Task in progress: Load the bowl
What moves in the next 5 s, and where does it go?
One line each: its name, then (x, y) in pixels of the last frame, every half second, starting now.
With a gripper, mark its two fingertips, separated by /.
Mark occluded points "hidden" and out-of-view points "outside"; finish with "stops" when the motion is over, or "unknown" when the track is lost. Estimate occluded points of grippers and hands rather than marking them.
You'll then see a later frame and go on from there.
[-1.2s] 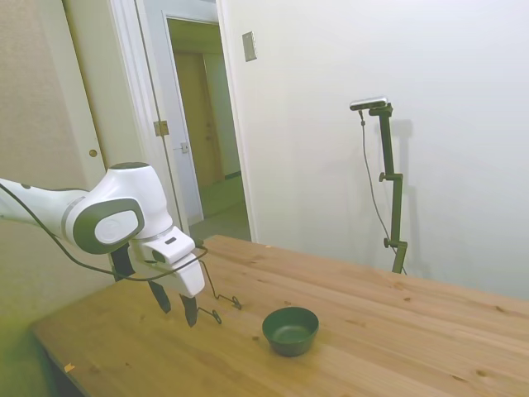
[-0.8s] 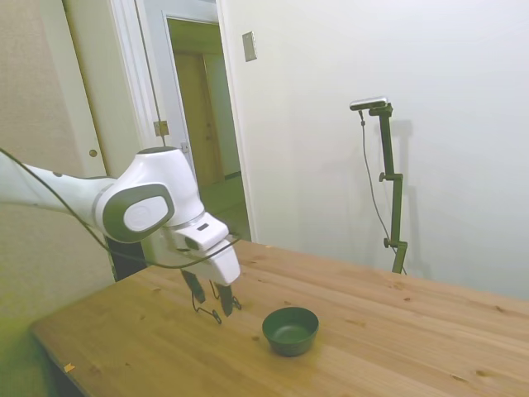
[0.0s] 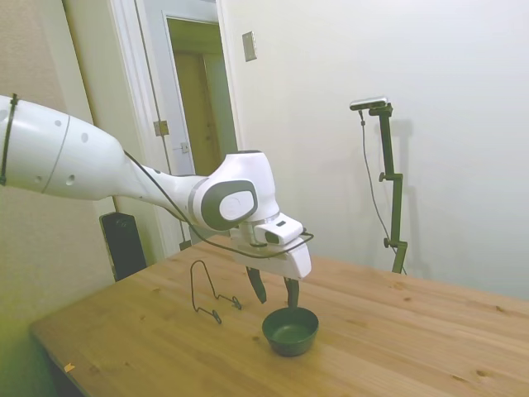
dark green bowl: (290, 331) (290, 331) (290, 331) (290, 331) (289, 330) (289, 329) (266, 312) (237, 291) (208, 270) stops
robot gripper: (264, 303)/(293, 311) (259, 311)/(287, 320) (263, 321)/(289, 330) (262, 316)/(285, 324) (265, 319)/(275, 322) (267, 320)/(271, 322) (244, 302)/(247, 304) (216, 280)/(219, 281) (188, 257)/(190, 259) (188, 251)/(191, 253) (192, 252)/(194, 254)

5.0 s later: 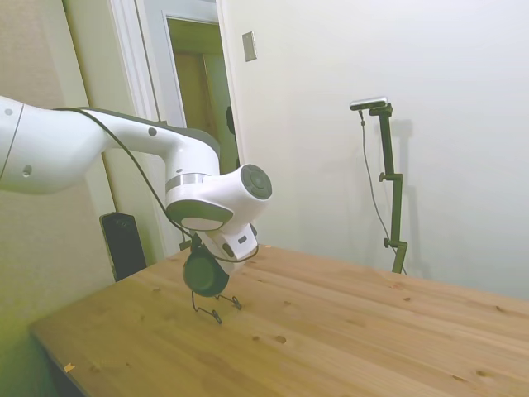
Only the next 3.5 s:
dark green bowl: (206, 271) (207, 266) (207, 274) (207, 282) (209, 287) stops
robot gripper: (192, 252)/(194, 254) (193, 248)/(195, 250) (192, 257)/(195, 259) (192, 265)/(195, 267) (195, 270)/(197, 272) (194, 269)/(202, 274) (192, 266)/(209, 277) (190, 264)/(212, 279)

